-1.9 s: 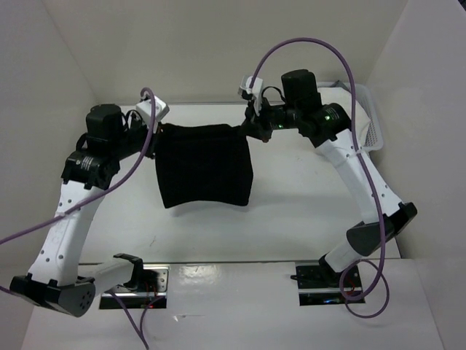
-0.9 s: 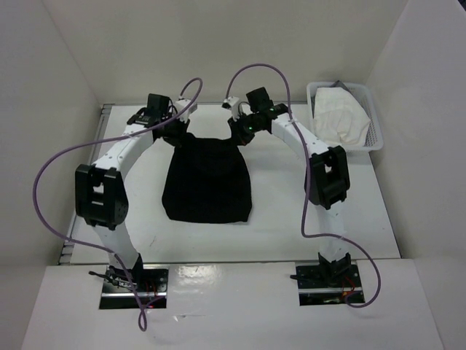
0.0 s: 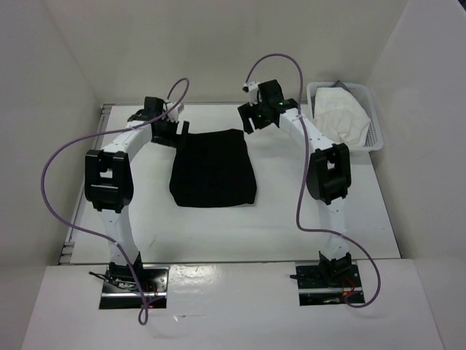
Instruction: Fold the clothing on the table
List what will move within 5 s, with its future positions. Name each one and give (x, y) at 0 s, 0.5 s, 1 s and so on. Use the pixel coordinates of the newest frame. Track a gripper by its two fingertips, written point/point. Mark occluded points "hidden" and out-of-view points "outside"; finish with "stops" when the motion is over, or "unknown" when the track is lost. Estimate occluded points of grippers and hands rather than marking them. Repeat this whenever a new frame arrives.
black skirt: (213, 171) (213, 171) (218, 173) (218, 176) (208, 185) (195, 195) (194, 196) (194, 196) (195, 197) (206, 187) (221, 176)
robot's left gripper: (169, 144)/(188, 148) (171, 182)/(188, 185) (185, 201)/(185, 201) (187, 192)/(187, 192) (172, 182)/(172, 182) (160, 180)/(175, 185) (133, 179)/(154, 180) (128, 182)/(150, 182) (132, 185)/(153, 184) (146, 173)/(166, 175) (164, 163)/(182, 167)
robot's right gripper: (244, 130)/(259, 122) (260, 157)/(273, 146) (262, 163)/(275, 152) (259, 165)/(272, 153) (257, 167)/(268, 157) (256, 169)/(267, 158) (209, 166)/(218, 158) (208, 162)/(218, 155) (212, 166)/(212, 166) (230, 158)/(230, 158) (240, 148)/(246, 143)

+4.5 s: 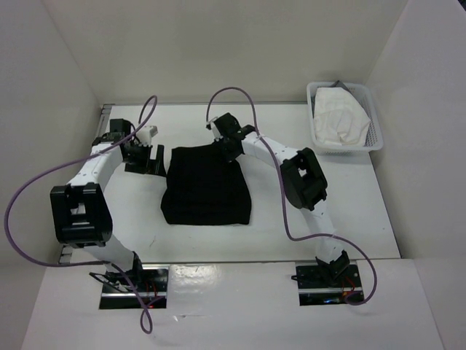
black skirt: (206, 187) (221, 176) (221, 176) (221, 176) (221, 176) (221, 176) (221, 176) (219, 172) (209, 154) (254, 137) (230, 190)
robot's left gripper: (146, 173)/(166, 175) (164, 163)/(182, 167) (169, 149)/(188, 152) (195, 142)/(208, 144) (190, 139)/(203, 141) (191, 140)/(204, 143) (198, 142)/(200, 143) (199, 135)/(199, 135) (216, 115)/(216, 115) (238, 96)/(238, 96) (215, 169)/(215, 169)
robot's right gripper: (230, 158)/(230, 158) (240, 148)/(246, 143) (237, 139)/(254, 128) (244, 141)/(256, 134) (246, 142)/(257, 135) (247, 142)/(257, 135) (247, 142)/(258, 135) (248, 144)/(258, 137) (305, 122)/(317, 120) (304, 125)/(317, 124) (302, 126)/(314, 125)

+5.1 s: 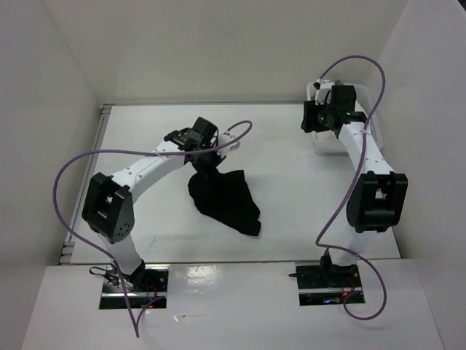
black skirt: (225, 199) (220, 198) (218, 198) (217, 198) (217, 197) (216, 192) (208, 156) (203, 162) (208, 176) (204, 183) (198, 161)
robot's left gripper: (211, 174)/(211, 174) (188, 182)/(188, 182) (181, 182)/(181, 182) (180, 182)/(180, 182) (180, 183)/(180, 183) (180, 182)/(180, 182) (173, 134)/(173, 134) (167, 134)/(167, 134) (164, 159)/(164, 159) (170, 159)/(170, 159) (167, 128)/(167, 128)
robot's right gripper: (301, 126)/(314, 124) (270, 138)/(281, 133) (238, 175)/(246, 170) (233, 179)/(240, 175) (230, 175)/(235, 172) (235, 169)/(235, 169) (237, 132)/(237, 132) (250, 121)/(250, 121) (247, 133)/(247, 133) (236, 141)/(236, 141) (229, 119)/(229, 119)

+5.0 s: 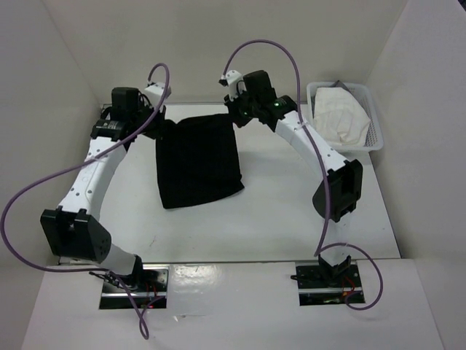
black skirt: (198, 161) (193, 154) (201, 183) (193, 177) (195, 172) (197, 171) (197, 171) (197, 171) (197, 171) (197, 171) (201, 174)
robot's left gripper: (167, 128)/(167, 128) (148, 143)/(148, 143) (161, 162)/(161, 162) (170, 139)/(170, 139) (160, 134)/(168, 135) (144, 137)/(164, 137) (115, 155)/(138, 152) (104, 176)/(129, 173) (97, 180)/(122, 176) stops
robot's right gripper: (229, 119)/(229, 119) (239, 119)/(239, 119) (239, 139)/(239, 139) (228, 142)/(228, 142) (222, 125)/(227, 121) (232, 119)/(249, 112) (208, 148)/(222, 137) (193, 150)/(211, 142) (185, 155)/(204, 148) (189, 154)/(207, 147) (200, 151)/(219, 146)

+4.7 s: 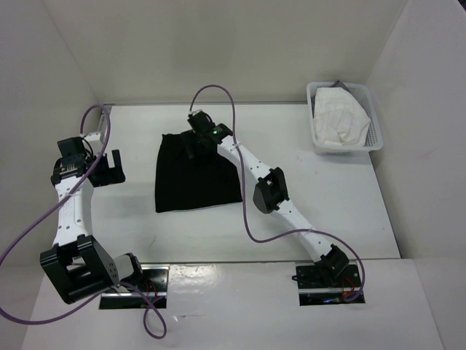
black skirt: (197, 171) (204, 176) (211, 182) (217, 188) (219, 196) (223, 197) (223, 197) (223, 197) (226, 193) (230, 188) (233, 184)
robot's left gripper: (99, 181)/(124, 177) (99, 181)/(124, 177) (100, 180)/(125, 176) (101, 179)/(125, 175) (101, 178)/(126, 174) (103, 177)/(127, 174) (103, 176)/(127, 174) (102, 176)/(127, 174) (103, 176)/(127, 174) (103, 177)/(128, 175) (133, 177)/(155, 181)
robot's right gripper: (192, 155)/(211, 149) (207, 149)/(226, 144) (217, 159)/(236, 152) (219, 173)/(237, 163) (224, 180)/(240, 166) (226, 181)/(240, 165) (254, 157)/(273, 144) (261, 171)/(279, 159) (263, 176)/(281, 163) (264, 160)/(280, 147) (258, 141)/(277, 130)

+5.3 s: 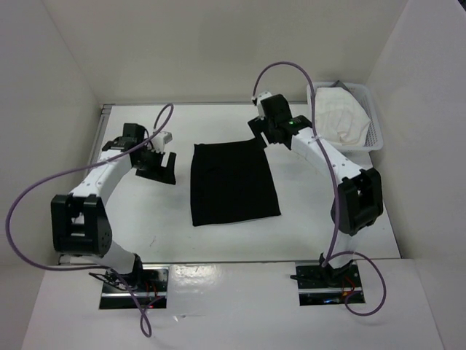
black skirt: (233, 184) (233, 184) (233, 184) (233, 184) (233, 184) (232, 185) (232, 185) (232, 185) (231, 184) (227, 180) (229, 167)
robot's left gripper: (156, 178)/(175, 182) (179, 150)/(193, 152) (185, 158)/(198, 158) (193, 150)/(200, 150) (195, 150)/(198, 150) (190, 155)/(191, 155) (190, 155)/(191, 155) (191, 155)/(192, 155) (191, 155)/(191, 155) (190, 143)/(190, 143) (188, 133)/(188, 133)
robot's right gripper: (265, 141)/(284, 130) (265, 154)/(277, 147) (261, 147)/(272, 142) (267, 145)/(278, 140) (265, 139)/(276, 135) (260, 138)/(271, 134) (249, 141)/(259, 138) (246, 143)/(254, 141) (248, 142)/(250, 141) (250, 140)/(250, 140) (251, 122)/(251, 122)

